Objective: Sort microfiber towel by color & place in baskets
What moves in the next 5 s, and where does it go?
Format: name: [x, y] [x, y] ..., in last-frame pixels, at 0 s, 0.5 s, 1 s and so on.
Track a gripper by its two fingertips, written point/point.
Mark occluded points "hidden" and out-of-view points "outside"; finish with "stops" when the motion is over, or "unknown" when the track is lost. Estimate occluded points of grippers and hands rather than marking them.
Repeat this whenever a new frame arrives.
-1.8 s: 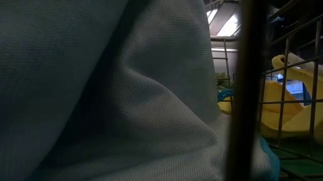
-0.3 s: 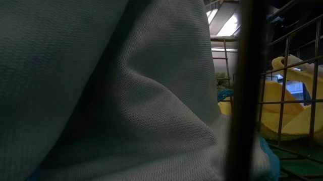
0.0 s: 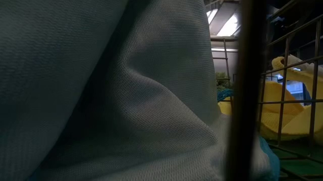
yellow microfiber towel: [289, 107] [289, 107] [289, 107] [289, 107] [289, 107] [289, 107] [289, 106] [289, 104] [274, 81] [232, 26] [218, 7]
black robot gripper: [310, 68]/[277, 55] [310, 68]/[277, 55] [310, 68]/[277, 55] [310, 68]/[277, 55] [310, 73]/[277, 60] [307, 99]/[278, 85] [306, 103]/[282, 97] [298, 91]/[287, 89] [280, 56]/[273, 55] outside outside

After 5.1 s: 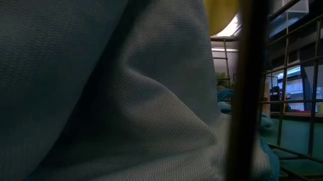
yellow microfiber towel: [217, 5] [208, 2] [204, 0] [206, 2] [210, 5] [210, 6] [211, 6] [208, 4] hidden hidden hidden

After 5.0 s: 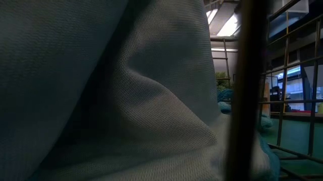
teal microfiber towel: [235, 116] [235, 116] [235, 116] [235, 116] [235, 116] [235, 116] [235, 116] [235, 116] [235, 116] [235, 114] [228, 90]
wire basket: [167, 96] [167, 96] [167, 96] [167, 96] [167, 96] [167, 96] [165, 96] [162, 96] [158, 96] stops
black robot gripper: outside outside outside outside outside outside outside outside [267, 120]/[242, 105] [257, 113]/[242, 105] [245, 58]/[236, 55]

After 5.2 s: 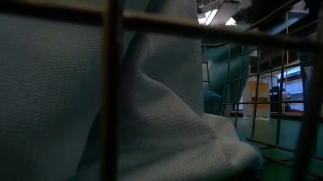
teal microfiber towel: [225, 78] [219, 32] [219, 2] [219, 19] [205, 41] [188, 42] [195, 38] [211, 33] [227, 29] [230, 33] [230, 33]
pale blue woven cloth: [113, 96] [113, 96] [113, 96] [113, 96] [113, 96] [114, 97] [116, 100] [117, 104] [119, 107] [120, 113] [120, 113]

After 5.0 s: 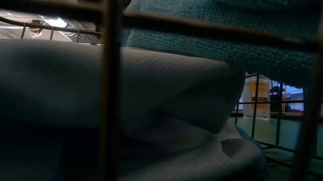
teal microfiber towel: [230, 33] [230, 33] [230, 33] [230, 33] [230, 33] [230, 33] [230, 33] [228, 34] [214, 47] [203, 56] [196, 61]
pale blue woven cloth: [120, 113] [120, 113] [120, 113] [120, 113] [120, 113] [120, 113] [120, 113] [120, 114] [117, 122] [113, 128] [109, 133]

